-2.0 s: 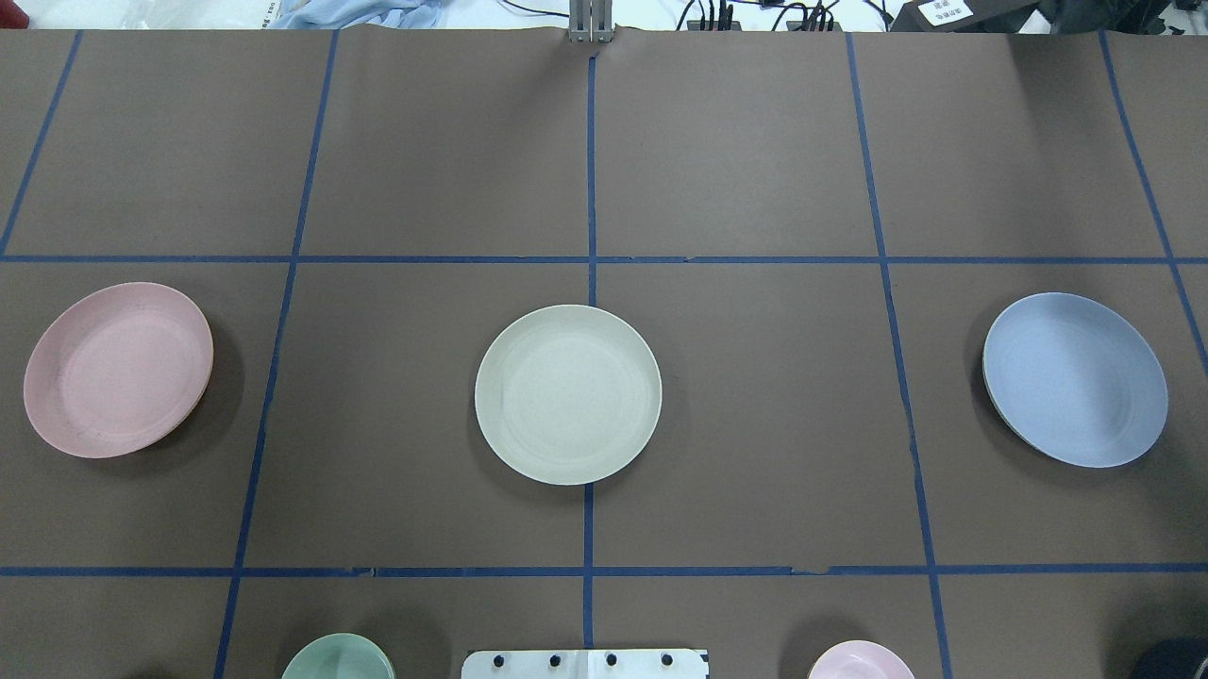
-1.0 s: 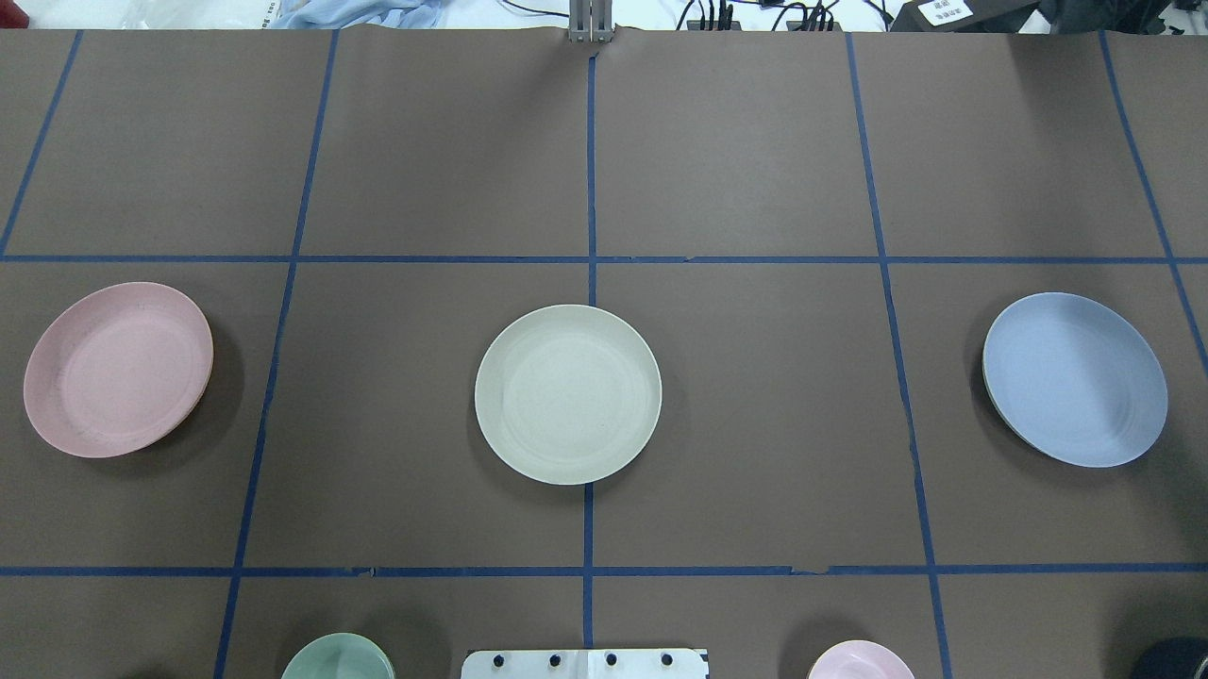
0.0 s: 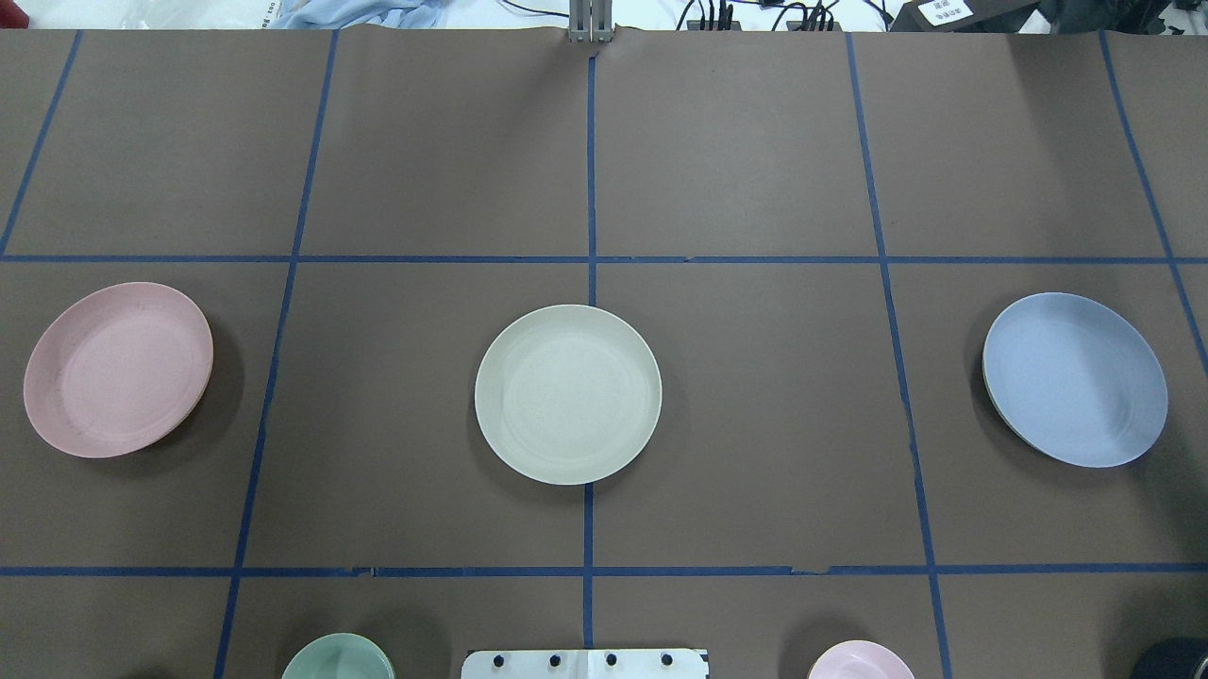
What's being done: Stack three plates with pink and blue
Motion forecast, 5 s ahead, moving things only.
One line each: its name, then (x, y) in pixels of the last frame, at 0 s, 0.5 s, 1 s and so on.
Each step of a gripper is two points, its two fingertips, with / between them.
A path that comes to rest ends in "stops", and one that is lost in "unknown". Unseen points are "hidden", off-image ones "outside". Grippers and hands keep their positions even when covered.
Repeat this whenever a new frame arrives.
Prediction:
blue plate: (1076, 379) (1076, 379) (1076, 379) (1076, 379) (1076, 379) (1076, 379) (1076, 379) (1071, 381) (1062, 384) (1045, 378) (1019, 354)
robot's right gripper: outside (1203, 274)/outside (1173, 289)/outside (1149, 306)/outside (1131, 326)/(1194, 316) (1122, 337)/(1179, 327) (1109, 352)/(1162, 341) (1123, 363)/(1144, 359) (1124, 370)/(1130, 369) (1117, 363)/(1121, 362) (1097, 342)/(1101, 342)

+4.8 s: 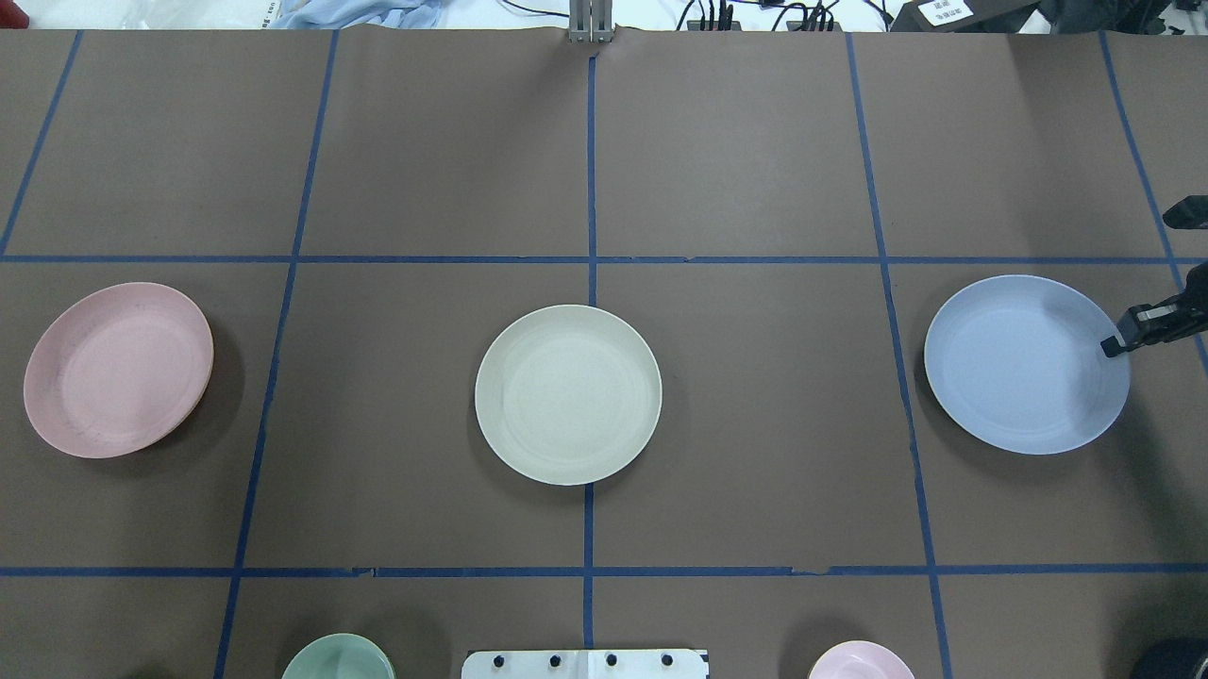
pink plate: (119, 370) (119, 370) (119, 370) (120, 370) (127, 371) (191, 336) (359, 336) (531, 382) (557, 386) (573, 390) (570, 392)
blue plate: (1027, 364) (1008, 341) (1002, 334) (997, 328) (989, 321) (988, 321) (986, 320) (982, 319) (979, 320) (973, 315) (888, 296)
robot's left gripper: outside outside/(20, 298) outside/(48, 331) (31, 344)/(69, 353) (58, 354)/(66, 356) (105, 331)/(108, 331) (251, 326)/(253, 326) (438, 388)/(441, 387) (473, 391)/(477, 390) (468, 393)/(492, 387) (425, 376)/(462, 365)
robot's right gripper: (1105, 350)/(1108, 350) (1090, 333)/(1093, 333) (1084, 326)/(1088, 327) (1080, 326)/(1084, 327) (1073, 322)/(1077, 323) (1073, 322)/(1076, 323) (1071, 321)/(1075, 321) (1067, 319)/(1070, 320) (1063, 321)/(1067, 321) (1062, 319)/(1066, 320) (993, 295)/(996, 297)

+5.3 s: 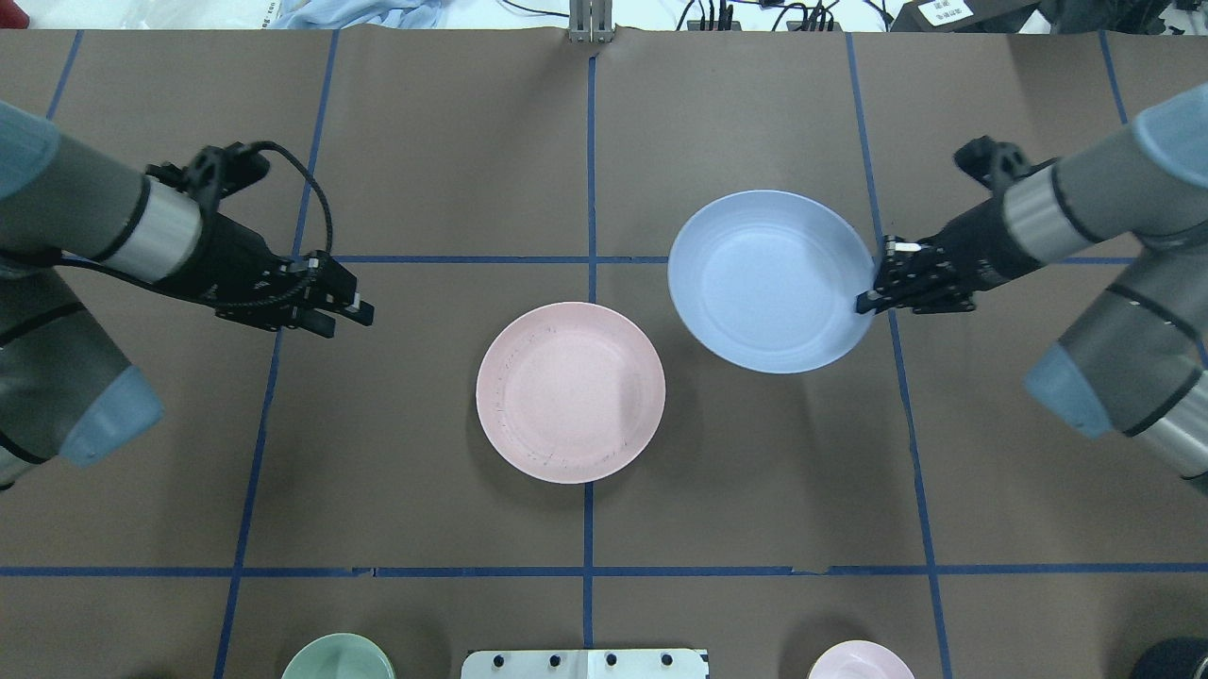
blue plate: (772, 281) (614, 343) (575, 365) (570, 389) stops
robot's left gripper: (339, 330)/(375, 319) (261, 298)/(295, 289) (254, 296)/(289, 287) (254, 296)/(290, 287) (203, 291)/(240, 288) (8, 257)/(45, 272) outside outside outside outside outside
robot's right gripper: (862, 306)/(866, 308) (690, 375)/(694, 377) (657, 400)/(660, 402) (643, 393)/(674, 410) (750, 315)/(807, 351) (1008, 286)/(1068, 302) outside outside outside outside outside

